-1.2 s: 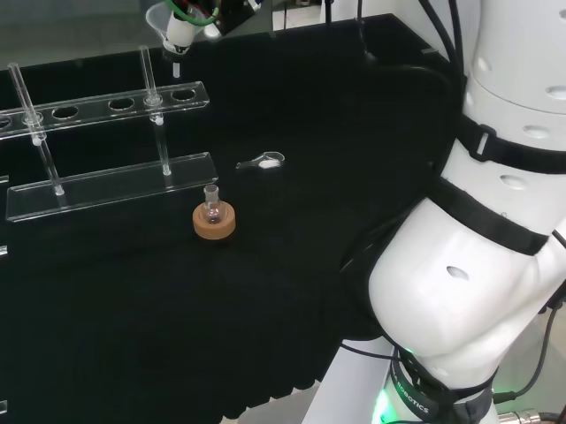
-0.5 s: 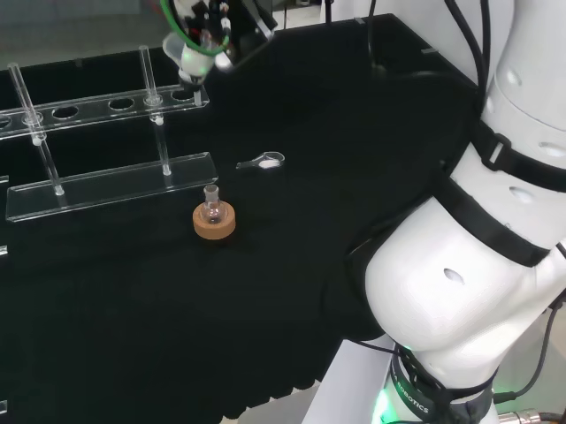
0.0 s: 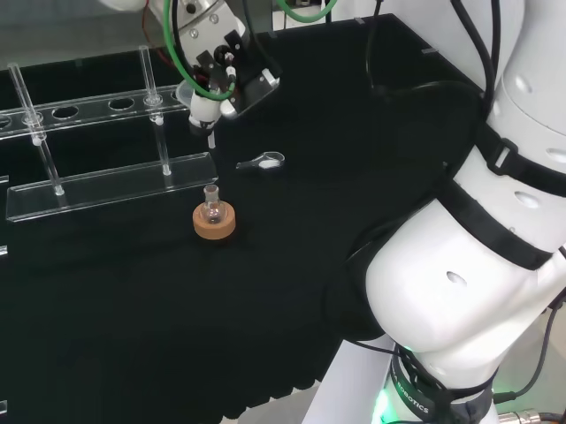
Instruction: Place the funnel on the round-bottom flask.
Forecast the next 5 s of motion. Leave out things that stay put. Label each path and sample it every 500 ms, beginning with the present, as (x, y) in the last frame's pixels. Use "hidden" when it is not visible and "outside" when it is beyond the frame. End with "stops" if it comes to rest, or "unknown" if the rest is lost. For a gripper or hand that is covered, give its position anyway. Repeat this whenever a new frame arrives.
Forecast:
translucent plastic funnel: (197, 106) (195, 130) (198, 144) (201, 150) (203, 157) (204, 164) (206, 169) (204, 170) stops
robot's hand: (222, 103) (218, 131) (219, 143) (222, 150) (223, 158) (222, 162) (226, 168) (224, 170) (213, 168) (214, 163) (209, 166)

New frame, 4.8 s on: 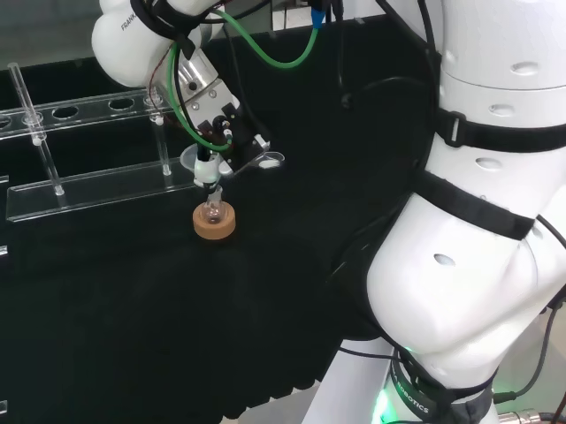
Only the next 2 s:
robot's hand: (211, 164) (209, 168) (205, 169) (201, 165) (196, 154)

